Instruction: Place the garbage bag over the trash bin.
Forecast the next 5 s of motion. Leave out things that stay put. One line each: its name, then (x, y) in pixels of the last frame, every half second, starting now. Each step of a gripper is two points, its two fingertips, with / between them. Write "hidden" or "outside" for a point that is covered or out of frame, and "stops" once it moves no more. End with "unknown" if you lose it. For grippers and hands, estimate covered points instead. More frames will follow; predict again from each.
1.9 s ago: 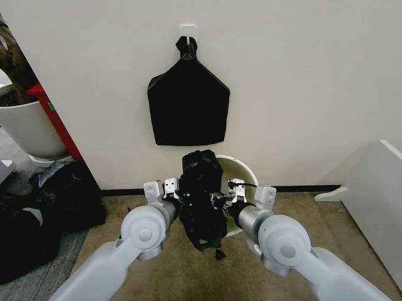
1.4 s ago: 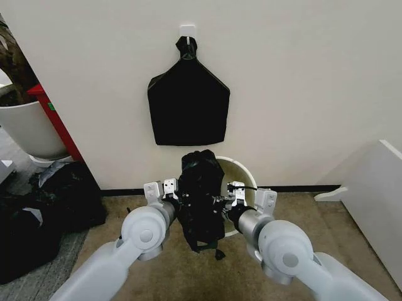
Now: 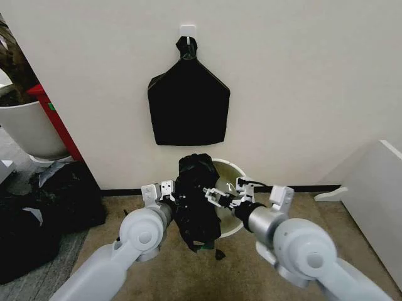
black garbage bag: (197, 201) (199, 198) (201, 196) (202, 195) (200, 196) (197, 197) (197, 195) (197, 194) (199, 194) stops
robot's left gripper: (185, 194)/(185, 194) (188, 192)/(188, 192) (188, 189)/(188, 189) (189, 188)/(189, 188) (187, 189)/(187, 189) (187, 190)/(187, 190) (184, 189)/(184, 189) (184, 186)/(185, 186) (188, 184)/(188, 184) stops
robot's right gripper: (220, 192)/(203, 186) (215, 192)/(195, 185) (215, 188)/(206, 184) (211, 187)/(210, 187) (203, 185)/(203, 185) (197, 186)/(197, 186) (209, 184)/(206, 183) (216, 186)/(198, 187) (224, 174)/(202, 169) (223, 166)/(212, 164) (220, 160)/(220, 160)

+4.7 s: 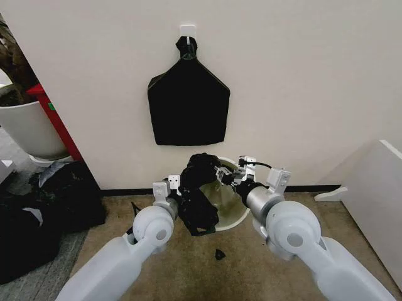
black garbage bag: (199, 193) (203, 194) (213, 192) (213, 191) (211, 190) (209, 188) (208, 183) (208, 176) (211, 172) (212, 170) (212, 168)
white trash bin: (215, 194) (215, 198) (222, 200) (223, 200) (220, 198) (218, 195) (216, 190) (216, 182) (219, 179) (220, 178) (220, 176)
robot's left gripper: (187, 185)/(187, 185) (188, 187)/(188, 187) (194, 184)/(194, 184) (191, 186)/(191, 186) (192, 182)/(192, 182) (191, 184)/(191, 184) (188, 181)/(188, 181) (189, 175)/(189, 175) (192, 170)/(192, 170) (190, 169)/(190, 169) (191, 167)/(192, 167)
robot's right gripper: (221, 164)/(215, 163) (225, 151)/(225, 151) (246, 151)/(246, 151) (253, 156)/(251, 157) (266, 147)/(254, 152) (273, 140)/(257, 146) (263, 144)/(243, 138) (234, 184)/(213, 183) (232, 189)/(211, 186) (239, 188)/(217, 184) (235, 187)/(214, 183)

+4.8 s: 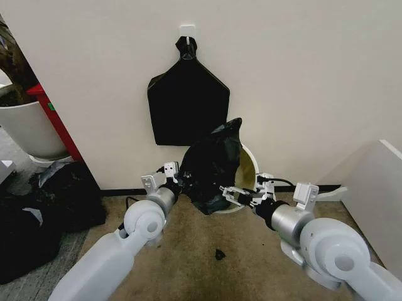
black garbage bag: (212, 169) (212, 167) (210, 165) (209, 164) (211, 169) (209, 168) (206, 171) (204, 174) (202, 177) (202, 187) (206, 199)
white trash bin: (220, 176) (221, 175) (221, 172) (219, 170) (214, 168) (210, 167) (209, 169) (208, 171) (207, 173) (207, 182) (211, 195)
robot's left gripper: (191, 167)/(191, 167) (192, 166)/(192, 166) (193, 164)/(193, 164) (190, 162)/(190, 162) (184, 158)/(184, 158) (180, 157)/(181, 157) (180, 158)/(180, 158) (174, 162)/(174, 162) (176, 166)/(176, 166) (178, 175)/(178, 175) (183, 189)/(183, 189)
robot's right gripper: (240, 188)/(218, 183) (225, 189)/(210, 185) (214, 188)/(211, 187) (218, 193)/(217, 193) (227, 209)/(227, 209) (236, 211)/(236, 211) (246, 215)/(246, 215) (259, 209)/(252, 206) (259, 182)/(240, 178) (265, 188)/(242, 183) (242, 187)/(220, 188)

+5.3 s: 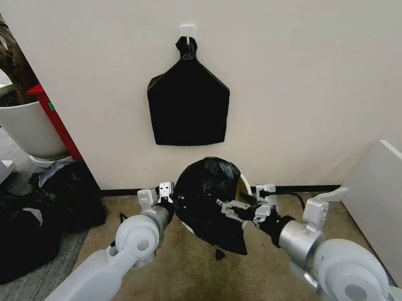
black garbage bag: (209, 204) (210, 204) (211, 203) (212, 202) (212, 201) (212, 200) (213, 199) (213, 194) (212, 188) (211, 182) (212, 177)
white trash bin: (214, 201) (214, 200) (215, 199) (215, 199) (216, 199) (215, 200) (212, 200) (210, 196) (209, 189) (209, 182) (209, 178)
robot's left gripper: (184, 192)/(184, 192) (187, 192)/(187, 192) (186, 189)/(186, 189) (188, 189)/(188, 189) (189, 188)/(189, 188) (186, 189)/(186, 189) (183, 191)/(183, 191) (181, 192)/(181, 192) (181, 184)/(181, 184) (181, 181)/(181, 181) (183, 182)/(183, 182)
robot's right gripper: (237, 192)/(214, 194) (235, 200)/(212, 200) (242, 192)/(218, 194) (234, 197)/(215, 197) (225, 196)/(218, 196) (228, 194)/(227, 194) (249, 187)/(249, 187) (259, 186)/(259, 186) (253, 191)/(253, 191) (253, 193)/(253, 193) (267, 202)/(254, 201)

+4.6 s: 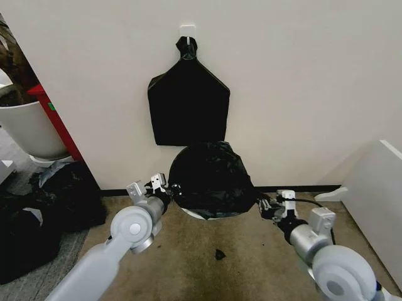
black garbage bag: (211, 181) (212, 176) (214, 175) (218, 177) (220, 176) (221, 177) (223, 177) (219, 174) (217, 176) (218, 181) (210, 182)
white trash bin: (209, 181) (209, 177) (212, 177) (215, 179) (216, 177) (217, 178) (219, 178) (216, 173) (215, 174) (216, 181) (210, 182)
robot's left gripper: (181, 182)/(181, 182) (183, 182)/(184, 182) (187, 180)/(187, 180) (188, 179)/(188, 179) (189, 177)/(189, 177) (190, 178)/(191, 178) (191, 176)/(191, 176) (190, 171)/(190, 171) (189, 171)/(189, 171) (190, 183)/(190, 183) (183, 188)/(183, 188)
robot's right gripper: (258, 193)/(255, 193) (266, 208)/(251, 205) (252, 223)/(239, 204) (249, 226)/(235, 206) (250, 232)/(235, 212) (252, 225)/(237, 205) (251, 231)/(236, 212) (255, 240)/(240, 221) (257, 242)/(241, 224) (259, 233)/(243, 220) (257, 227)/(239, 222)

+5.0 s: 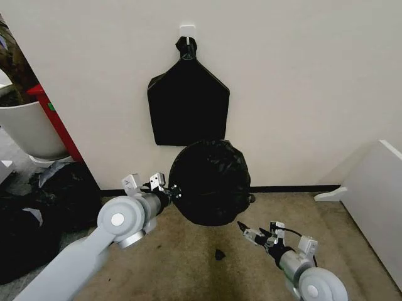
black garbage bag: (210, 182) (206, 196) (202, 210) (201, 213) (204, 215) (211, 222) (209, 213) (199, 211) (200, 213) (203, 210) (205, 205)
white trash bin: (210, 182) (207, 194) (205, 206) (205, 208) (208, 209) (215, 217) (212, 210) (200, 211) (200, 212) (203, 209) (205, 205)
robot's left gripper: (183, 188)/(183, 188) (173, 188)/(173, 188) (172, 195)/(172, 195) (176, 193)/(176, 193) (182, 193)/(182, 193) (187, 197)/(187, 197) (183, 197)/(183, 197) (171, 207)/(172, 207) (171, 209)/(172, 209) (175, 204)/(175, 204) (174, 199)/(174, 199)
robot's right gripper: (257, 227)/(239, 222) (253, 224)/(234, 221) (267, 179)/(256, 177) (255, 183)/(244, 186) (248, 188)/(233, 191) (257, 181)/(243, 183) (259, 178)/(246, 178) (257, 160)/(239, 161) (205, 189)/(187, 186) (205, 187)/(201, 185) (202, 190)/(202, 190)

